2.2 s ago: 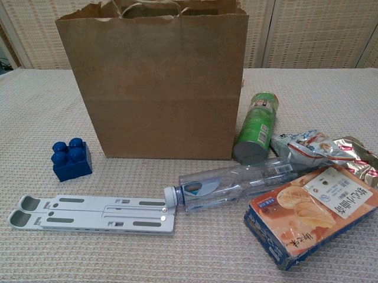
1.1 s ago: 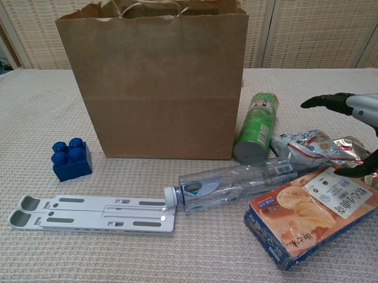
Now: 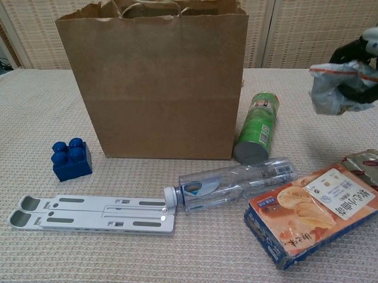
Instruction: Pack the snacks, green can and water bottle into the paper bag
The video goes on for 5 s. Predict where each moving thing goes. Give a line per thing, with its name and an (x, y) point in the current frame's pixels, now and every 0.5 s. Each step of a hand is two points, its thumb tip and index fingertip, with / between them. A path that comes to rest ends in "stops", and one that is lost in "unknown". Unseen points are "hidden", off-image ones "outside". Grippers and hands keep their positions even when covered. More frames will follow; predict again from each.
white and blue snack packet: (343, 87) hidden hidden (188, 11) hidden hidden hidden hidden hidden hidden hidden
gold foil snack packet: (364, 167) (364, 167) (364, 167) (364, 167) (364, 167) (364, 167) (364, 167) (365, 166) (364, 166) (369, 137) hidden
five-fingered robot hand: (338, 88)/(331, 64) outside outside (190, 4)/(179, 4) (207, 8)/(186, 0) (377, 118)/(355, 58) (377, 159)/(362, 116) (377, 184)/(367, 157) (376, 180)/(360, 159) outside outside

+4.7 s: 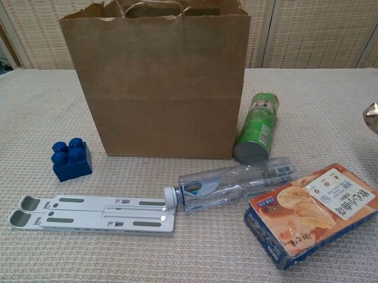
gold foil snack packet: (373, 118) hidden (236, 1) (224, 8) hidden hidden hidden hidden hidden hidden hidden
five-fingered robot hand: outside outside outside (211, 18)/(200, 9) (213, 19)/(198, 2) (260, 6)/(243, 0) (353, 87)/(305, 36) (321, 130)/(268, 77) (291, 149)/(241, 109) (287, 157)/(239, 122) (289, 157)/(239, 130)

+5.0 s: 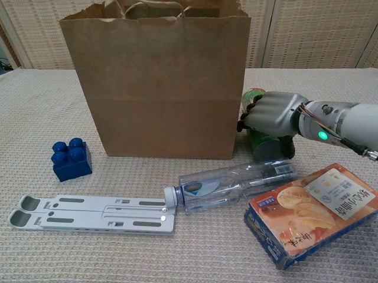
green can: (263, 126) (278, 126) (277, 126) (277, 126) (278, 123) (277, 122) (279, 117) (300, 86) hidden hidden (201, 2)
five-fingered robot hand: (289, 157)/(239, 130) (297, 150)/(239, 119) (307, 143)/(246, 114) (319, 134)/(254, 107) (325, 141)/(258, 122) (318, 146)/(256, 132) (306, 139)/(257, 125) (329, 98)/(279, 80) outside outside (216, 3)/(184, 5)

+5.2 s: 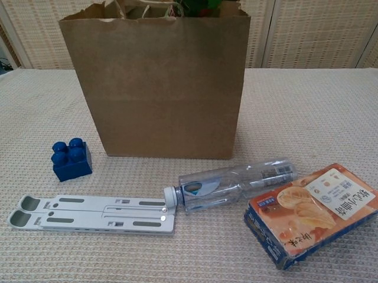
orange and blue cookie box: (312, 215) (312, 215) (312, 215) (312, 215) (312, 215) (312, 215) (311, 209) (310, 152) (322, 13) hidden hidden
five-fingered robot hand: (216, 3)/(184, 5) outside (377, 100)/(368, 43) (377, 175)/(348, 113) (377, 227)/(323, 163) (377, 233)/(303, 168) (365, 233)/(298, 170) (350, 179)/(307, 120) (334, 42)/(313, 0) outside outside

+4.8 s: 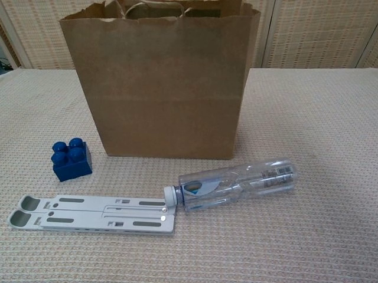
clear water bottle: (233, 185) (233, 185) (233, 185) (233, 185) (233, 185) (233, 185) (233, 185) (233, 185) (237, 176) (243, 74) hidden
five-fingered robot hand: outside outside outside outside (377, 77)/(333, 17) (370, 153)/(308, 81) (305, 190)/(252, 123) (267, 210)/(221, 151) (257, 197)/(231, 158) (261, 100)/(244, 61) outside

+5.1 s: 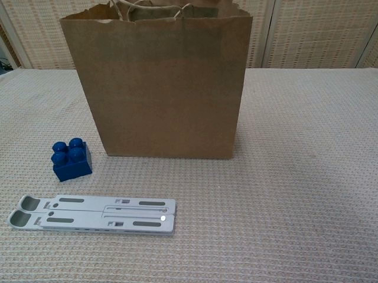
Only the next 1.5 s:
clear water bottle: hidden (207, 1) (184, 7) hidden

